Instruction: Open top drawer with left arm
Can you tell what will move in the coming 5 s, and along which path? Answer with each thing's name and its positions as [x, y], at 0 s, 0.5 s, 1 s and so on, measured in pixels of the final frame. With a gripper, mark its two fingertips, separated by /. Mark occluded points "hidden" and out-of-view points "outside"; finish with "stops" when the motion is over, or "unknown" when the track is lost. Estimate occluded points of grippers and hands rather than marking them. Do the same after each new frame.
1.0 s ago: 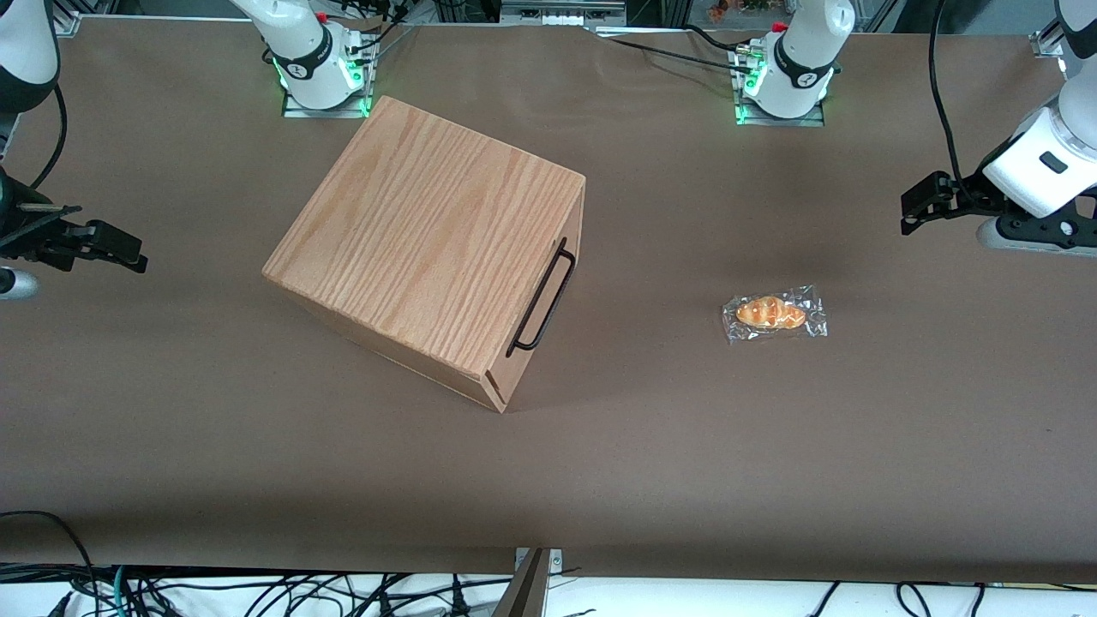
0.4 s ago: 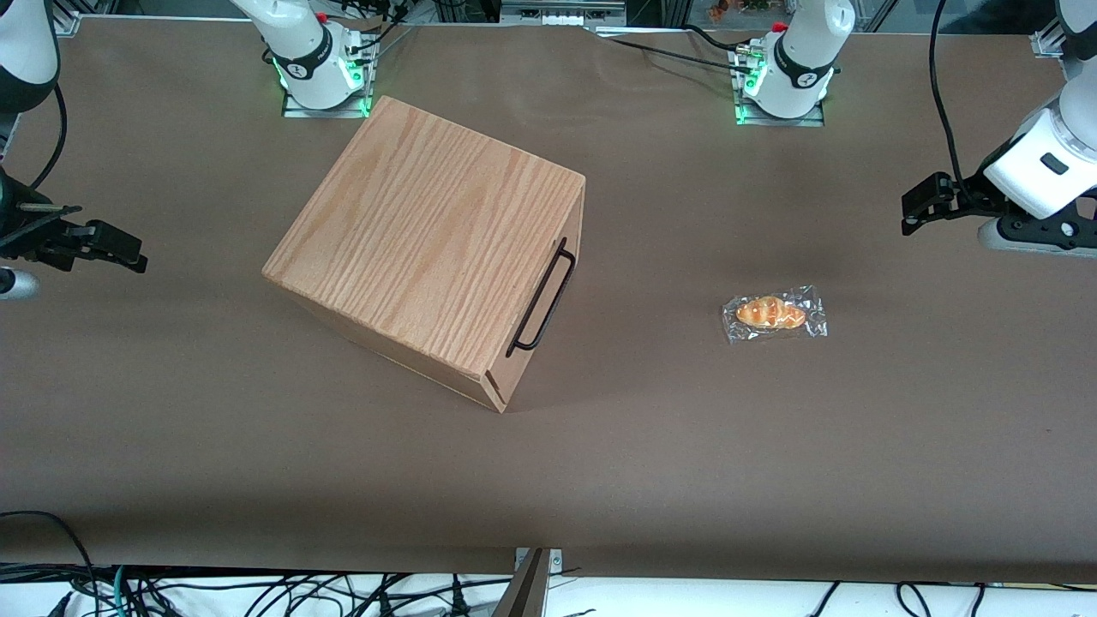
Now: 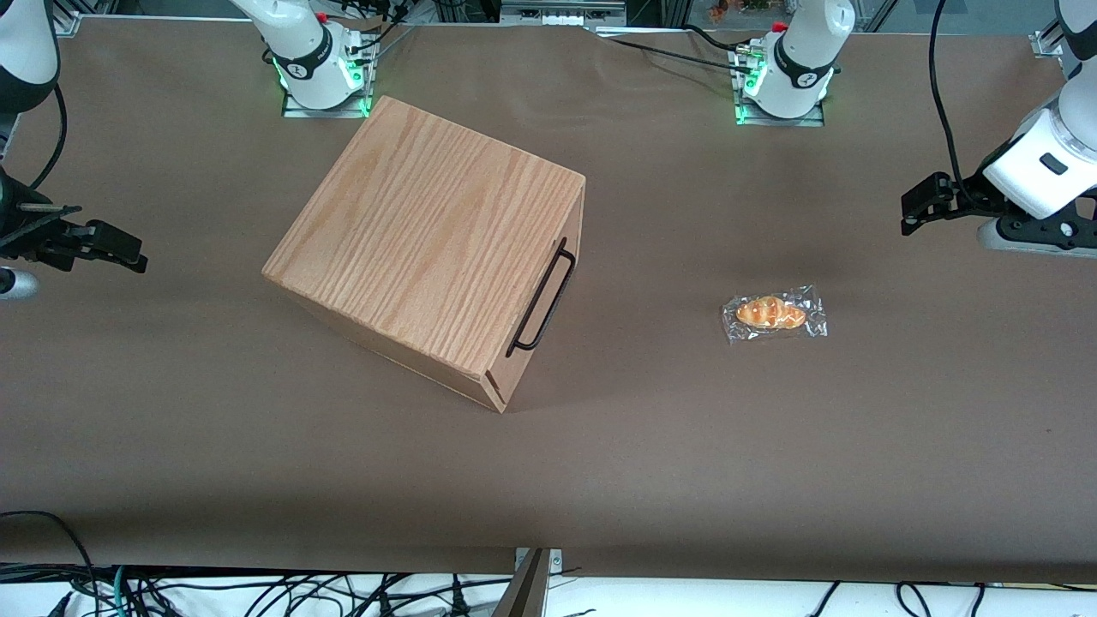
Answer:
wooden top drawer with black handle: [463, 262] [463, 262] [463, 262] [463, 262] [463, 262] [463, 262] [463, 262] [463, 262] [479, 269] [509, 282] [539, 295]
right gripper: [905, 233]/[903, 221] [905, 233]/[903, 221] [850, 228]/[848, 216] [793, 222]/[790, 210] [679, 266]/[676, 253] [577, 281]/[574, 268] [544, 294]/[542, 282] [543, 302]/[540, 292] [562, 312]/[559, 304] [594, 326]/[591, 318] [627, 339]/[623, 332]

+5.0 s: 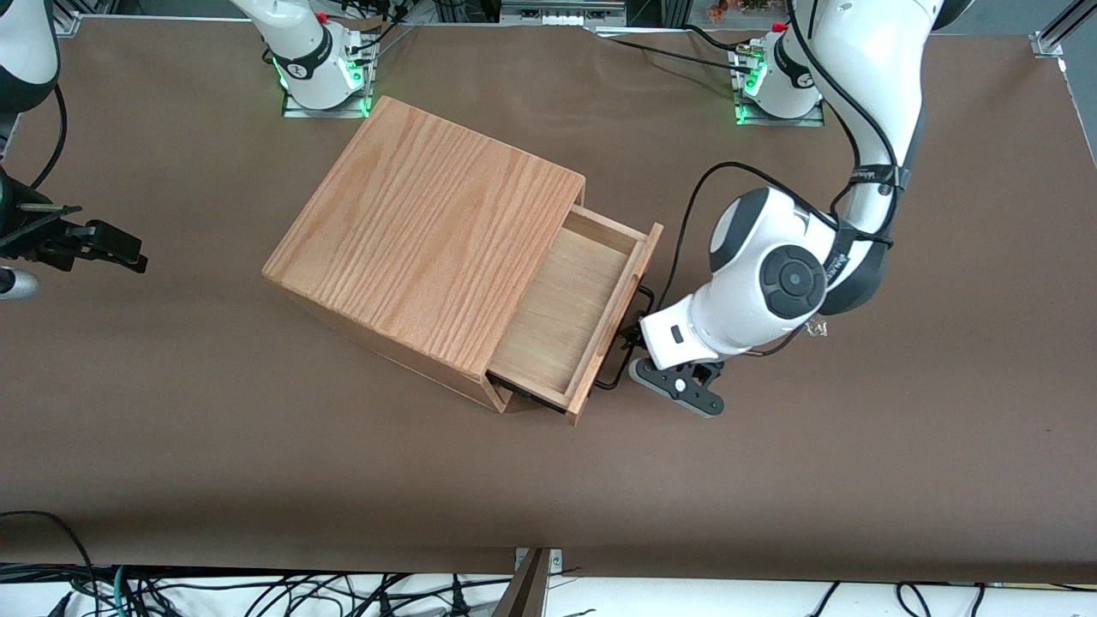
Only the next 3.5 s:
wooden top drawer with black handle: [540, 295] [576, 310] stops
right gripper: [627, 339]/[624, 333] [663, 353]/[660, 346] [664, 355]/[664, 345] [677, 334]/[675, 319] [772, 291]/[770, 277] [817, 267]/[816, 253] [849, 247]/[847, 234] [880, 227]/[878, 215]

